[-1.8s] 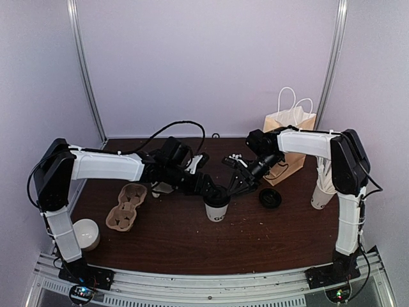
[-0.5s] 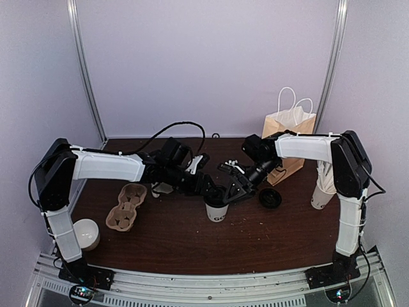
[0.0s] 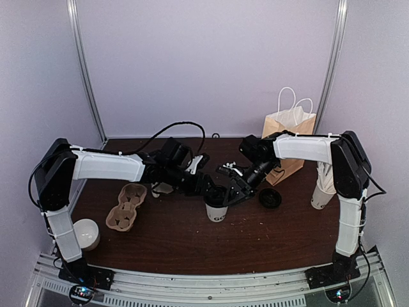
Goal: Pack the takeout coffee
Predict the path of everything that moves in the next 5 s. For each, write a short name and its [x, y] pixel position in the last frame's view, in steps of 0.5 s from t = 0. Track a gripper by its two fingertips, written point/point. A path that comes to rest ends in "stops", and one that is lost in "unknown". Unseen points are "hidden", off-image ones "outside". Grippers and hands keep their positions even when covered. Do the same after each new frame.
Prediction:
white paper coffee cup with black lid: [217, 203] [217, 203] [218, 203] [217, 203] [217, 203] [217, 203] [217, 203] [212, 185] [211, 174] stops
robot's left gripper: [207, 193]/[218, 193] [207, 194]/[218, 193] [201, 187]/[217, 188] [177, 147]/[198, 157] [131, 133]/[157, 140] [133, 137]/[158, 148] [136, 140]/[161, 152] [137, 142]/[161, 154] [138, 144]/[162, 156] [141, 145]/[164, 158] [142, 146]/[165, 159]
robot's right gripper: [225, 205]/[231, 205] [226, 207]/[232, 207] [226, 194]/[233, 193] [233, 180]/[239, 169] [218, 194]/[218, 172] [216, 202]/[216, 181] [218, 203]/[218, 186] [211, 178]/[215, 163] [207, 173]/[216, 158] [206, 166]/[217, 149] [252, 113]/[264, 100]

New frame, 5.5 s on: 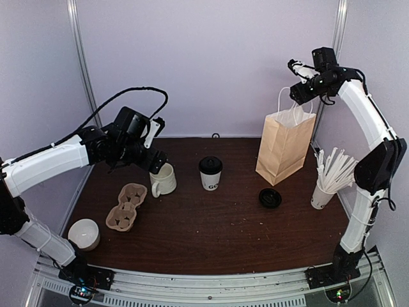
brown paper bag with white handles: [286, 145] [286, 145] [286, 143] [288, 133] [279, 127] [262, 150] [226, 188] [225, 199] [224, 187] [215, 186] [201, 185]
robot's left gripper: [143, 148]/[165, 161] [143, 148]/[165, 161] [146, 150]/[167, 163] [146, 152]/[167, 165] [143, 147]/[164, 160] [134, 142]/[156, 154] [130, 146]/[151, 158] [133, 148]/[153, 160] [146, 146]/[163, 155] [158, 167]/[172, 176] [163, 167]/[177, 177]
robot's right gripper: [292, 97]/[305, 90] [291, 104]/[302, 100] [290, 99]/[301, 96] [291, 98]/[291, 98] [292, 67]/[292, 67] [275, 79]/[275, 79] [229, 130]/[229, 130] [221, 134]/[225, 134] [226, 124]/[230, 122] [222, 131]/[226, 129] [227, 129]/[232, 125]

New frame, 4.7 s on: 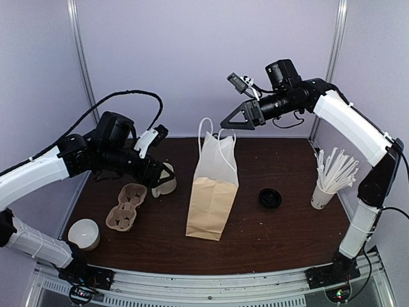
brown paper bag with white handles: [213, 186] [203, 186] [211, 188] [221, 190] [220, 192] [219, 194] [219, 194] [225, 188] [230, 185] [228, 187] [226, 186]
robot's left gripper: [160, 166]/[174, 176] [165, 171]/[178, 181] [183, 203]/[195, 215] [198, 200]/[209, 212] [169, 192]/[183, 205] [146, 187]/[162, 201] [147, 187]/[162, 202] [141, 187]/[157, 202] [107, 188]/[123, 196] [114, 201]/[125, 204] [122, 203]/[133, 206]
robot's right gripper: [222, 125]/[225, 123] [234, 143]/[240, 137] [226, 170]/[233, 158] [225, 162]/[235, 152] [225, 157]/[230, 154] [234, 151]/[239, 146] [234, 154]/[239, 150] [235, 154]/[235, 154] [243, 149]/[243, 149] [242, 151]/[242, 151] [240, 151]/[240, 151]

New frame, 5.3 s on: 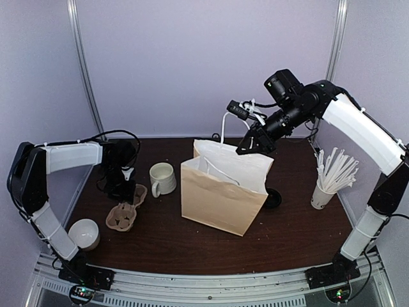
brown paper bag with white handles: [225, 186] [225, 189] [226, 189] [220, 201] [219, 214] [217, 222] [211, 224] [206, 222] [203, 221] [200, 221] [196, 221]
brown pulp cup carrier: [127, 207] [127, 207] [124, 203] [128, 146] [185, 137] [223, 150] [224, 180] [211, 202] [204, 206] [200, 206] [196, 207]
robot's left gripper: [122, 201]/[132, 203] [123, 203]/[133, 205] [123, 201]/[129, 201] [128, 141]/[133, 142] [183, 113]/[182, 118] [227, 148]/[226, 154] [227, 176]/[227, 183] [212, 203]/[213, 210] [209, 205]/[209, 211] [203, 207]/[203, 214] [198, 208]/[199, 214]
robot's right gripper: [238, 152]/[238, 152] [238, 152]/[238, 152] [237, 153]/[237, 153] [230, 168]/[230, 168] [221, 185]/[221, 185] [220, 185]/[220, 185] [220, 186]/[220, 186] [221, 187]/[221, 187] [223, 192]/[222, 185] [241, 198]/[237, 188] [246, 188]/[239, 176]

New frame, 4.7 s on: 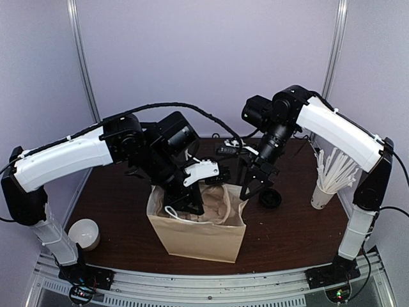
brown paper bag with white handles: [199, 221] [194, 221] [191, 218] [194, 216] [197, 214] [195, 215] [191, 218] [191, 218] [191, 218] [206, 215] [220, 217]
brown pulp cup carrier: [197, 207] [195, 208] hidden hidden hidden hidden hidden hidden hidden hidden [217, 229]
robot's left gripper: [200, 206]/[201, 212] [200, 211]/[201, 218] [197, 221]/[198, 227] [195, 234]/[197, 240] [194, 232]/[197, 244] [197, 216]/[201, 231] [199, 190]/[202, 206] [148, 157]/[149, 182] [182, 176]/[183, 181] [198, 168]/[198, 168] [212, 186]/[212, 194]
robot's right gripper: [243, 199]/[238, 188] [251, 172]/[243, 161] [254, 173]/[245, 164] [254, 175]/[245, 165] [254, 175]/[245, 165] [254, 175]/[245, 165] [254, 175]/[245, 165] [254, 175]/[245, 165] [255, 177]/[246, 167] [267, 159]/[261, 152] [269, 158]/[263, 151]

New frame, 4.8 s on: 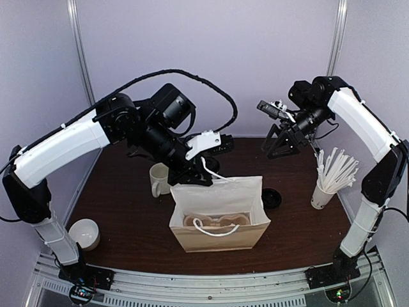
brown paper bag with white handles: [219, 213] [223, 225] [222, 220] [222, 208] [223, 208] [229, 231] [232, 243] [230, 229] [214, 207] [191, 198] [169, 196]
brown pulp cup carrier: [217, 225] [217, 236] hidden [216, 219] [216, 219] [218, 228] [220, 234] [218, 232] [215, 223] hidden hidden
robot's left gripper: [210, 181]/[210, 184] [214, 191]/[214, 202] [215, 177]/[215, 177] [214, 171]/[214, 171] [211, 177]/[213, 190] [224, 208]/[223, 219] [228, 225]/[228, 226] [228, 223]/[228, 223] [216, 182]/[216, 182] [165, 161]/[165, 162] [150, 170]/[154, 176]
robot's right gripper: [269, 157]/[263, 150] [267, 158]/[262, 152] [267, 158]/[262, 152] [267, 158]/[262, 153] [265, 159]/[260, 153] [265, 159]/[260, 154] [264, 161]/[258, 156] [263, 164]/[257, 159] [261, 164]/[259, 160] [235, 156]/[240, 149] [212, 163]/[221, 151]

